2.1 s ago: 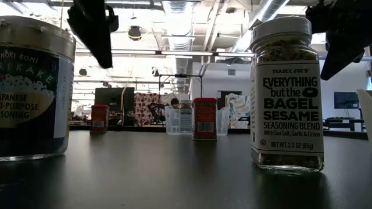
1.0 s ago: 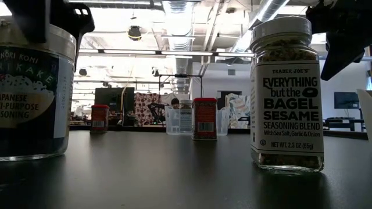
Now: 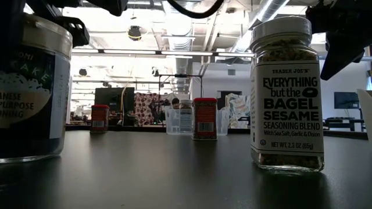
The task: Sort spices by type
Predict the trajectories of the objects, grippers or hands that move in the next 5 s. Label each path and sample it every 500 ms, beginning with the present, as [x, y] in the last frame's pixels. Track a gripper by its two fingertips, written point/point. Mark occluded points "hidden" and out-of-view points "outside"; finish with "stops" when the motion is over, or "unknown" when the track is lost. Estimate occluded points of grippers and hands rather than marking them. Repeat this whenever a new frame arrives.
furikake seasoning jar: [26, 89] [19, 57] [12, 25] [8, 6] hidden hidden hidden hidden hidden hidden [1, 86]
robot's left gripper: [39, 92]/outside [37, 90]/outside [45, 47]/outside outside outside outside outside outside outside outside outside

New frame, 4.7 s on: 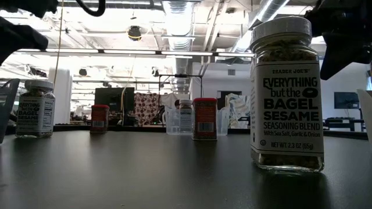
robot's left gripper: outside outside outside outside outside [17, 38]/outside [87, 51]/[74, 25] [109, 60]/[93, 44] [91, 50]/[72, 33] [84, 52]/[59, 34] [80, 54]/[53, 35]
robot's right gripper: [317, 97]/[318, 97] [317, 97]/[318, 97] [317, 97]/[318, 97] [317, 97]/[317, 97] [316, 96]/[317, 97] [306, 89]/[307, 90] [270, 71]/[271, 73] [253, 63]/[255, 66] [211, 57]/[212, 58] [218, 81]/[226, 83] [202, 91]/[227, 97]

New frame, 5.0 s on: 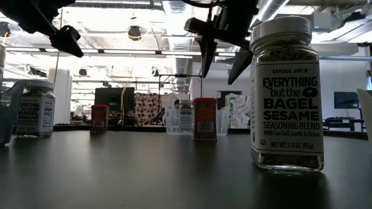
red smoked paprika tin: [205, 119] [205, 119] [205, 119] [205, 119] [205, 119] [205, 119] [205, 119] [204, 119] [207, 119] [214, 117] [227, 115]
robot's right gripper: [202, 91]/[227, 97] [200, 96]/[225, 102] [196, 94]/[224, 102] [183, 87]/[210, 98] [181, 93]/[209, 101] [184, 105]/[213, 109] [189, 114]/[218, 117] [189, 115]/[215, 119] [194, 118]/[218, 121] [198, 119]/[219, 121] [214, 102]/[230, 102]

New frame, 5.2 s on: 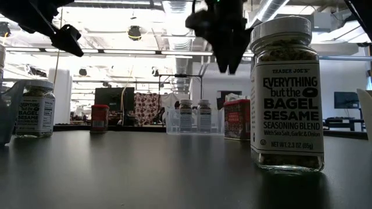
robot's left gripper: [80, 53]/[52, 35] [79, 55]/[54, 34] [73, 61]/[47, 41] [73, 61]/[47, 41] [73, 60]/[47, 41] [74, 60]/[47, 41] [77, 61]/[53, 44] stops
robot's right gripper: [223, 87]/[232, 87] [232, 83]/[237, 82] [224, 85]/[240, 82] [222, 86]/[241, 82] [215, 87]/[240, 83] [209, 92]/[233, 91] [234, 95]/[257, 93] [216, 82]/[244, 96] [217, 102]/[245, 106] [220, 116]/[248, 119] [224, 123]/[247, 124]

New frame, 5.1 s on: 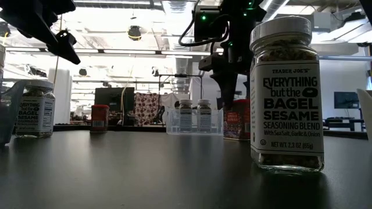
red smoked paprika tin: [239, 120] [243, 111] [247, 66] [346, 25] hidden hidden hidden hidden hidden hidden hidden
robot's right gripper: [225, 123]/[246, 124] [233, 120]/[250, 121] [246, 67]/[260, 76] [361, 8]/[354, 31] outside outside outside outside outside outside outside

